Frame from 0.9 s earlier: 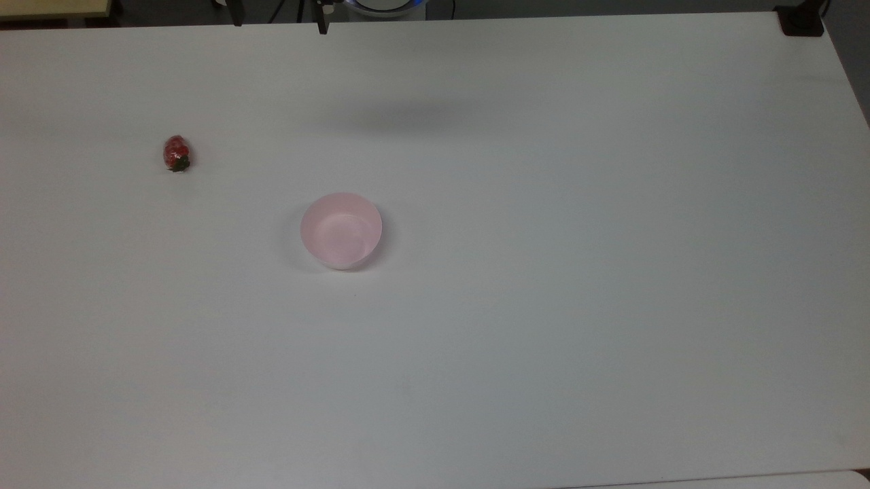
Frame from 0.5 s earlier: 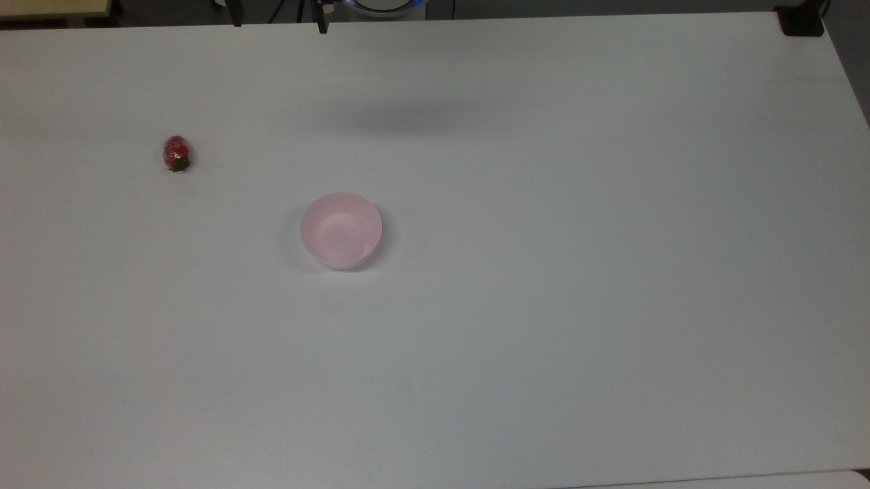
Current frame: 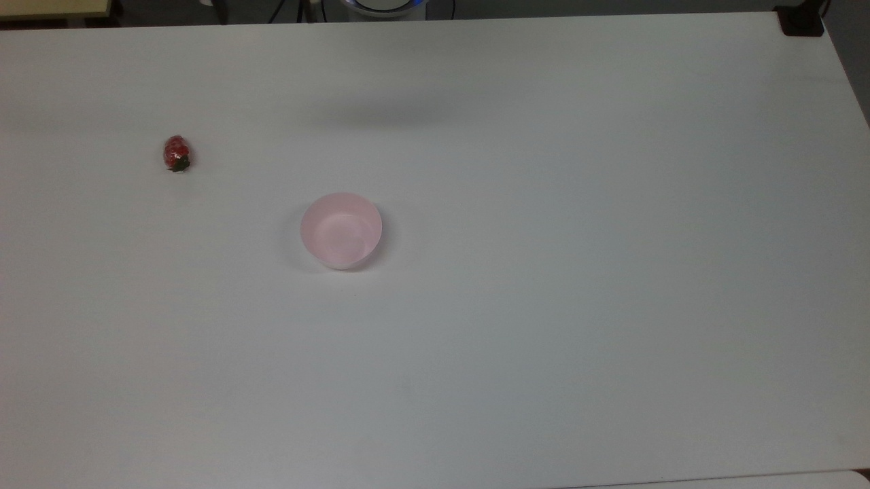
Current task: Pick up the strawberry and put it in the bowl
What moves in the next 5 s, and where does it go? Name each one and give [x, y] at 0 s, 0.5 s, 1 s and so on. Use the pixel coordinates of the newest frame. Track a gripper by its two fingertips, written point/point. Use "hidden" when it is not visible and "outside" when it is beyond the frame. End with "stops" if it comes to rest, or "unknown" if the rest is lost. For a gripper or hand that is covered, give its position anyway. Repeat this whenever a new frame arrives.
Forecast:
red strawberry: [177, 153] [177, 153] [177, 153] [177, 153] [189, 157] [225, 170] [325, 205] [335, 231] stops
black two-finger gripper: [224, 23]/[310, 24] [123, 49]/[201, 42] [120, 102]/[188, 97] [143, 145]/[205, 141] [173, 164]/[207, 161] [212, 177]/[240, 174] [309, 208]/[340, 206] [316, 230]/[352, 236] [294, 167]/[361, 182] [280, 23]/[353, 46] outside

